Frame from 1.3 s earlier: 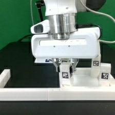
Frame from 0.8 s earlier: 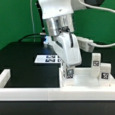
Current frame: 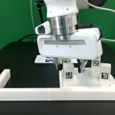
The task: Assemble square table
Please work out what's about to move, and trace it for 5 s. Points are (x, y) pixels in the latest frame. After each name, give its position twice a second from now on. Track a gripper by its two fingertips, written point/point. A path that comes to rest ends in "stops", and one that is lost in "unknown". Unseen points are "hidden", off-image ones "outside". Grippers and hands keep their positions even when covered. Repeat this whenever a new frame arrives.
gripper: (61, 71)/(80, 72) (56, 73)/(78, 71) (62, 73)/(71, 72) (62, 71)/(67, 73) (63, 71)/(66, 74) (67, 70)/(65, 74) (67, 70)/(75, 75) (60, 71)/(79, 73) (63, 72)/(76, 73) (65, 72)/(72, 74) (70, 71)/(69, 75)

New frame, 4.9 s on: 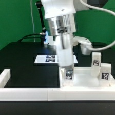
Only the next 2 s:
gripper: (70, 71)/(69, 75) (70, 71)/(68, 75) (72, 69)/(67, 76) (73, 40)/(69, 43) (73, 43)/(69, 46)

